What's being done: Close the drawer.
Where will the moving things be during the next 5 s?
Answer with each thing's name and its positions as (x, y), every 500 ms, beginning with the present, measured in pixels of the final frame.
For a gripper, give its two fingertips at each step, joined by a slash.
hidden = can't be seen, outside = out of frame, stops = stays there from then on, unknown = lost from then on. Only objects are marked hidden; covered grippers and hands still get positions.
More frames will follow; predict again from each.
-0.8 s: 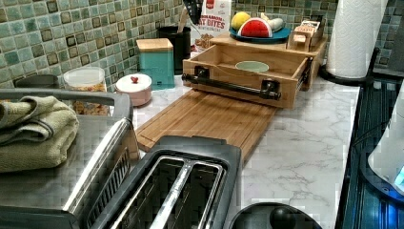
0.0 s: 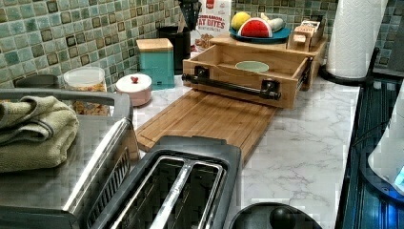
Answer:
wooden drawer with black handle: (246, 75) (246, 75) (246, 75) (246, 75) (246, 75) (246, 75) (247, 74) (253, 70) (260, 65) stops
light green bowl: (252, 69) (252, 69) (252, 69) (252, 69) (252, 69) (252, 69) (254, 68) (258, 63) hidden hidden hidden
black robot gripper: (190, 30)/(194, 29) (180, 53)/(184, 52) (176, 74)/(180, 72) (187, 96)/(192, 95) (203, 109)/(208, 107) (212, 101)/(217, 100) (219, 94)/(224, 94) (227, 88)/(232, 87) (239, 78)/(243, 77) (243, 72)/(247, 71) (244, 71)/(248, 70)

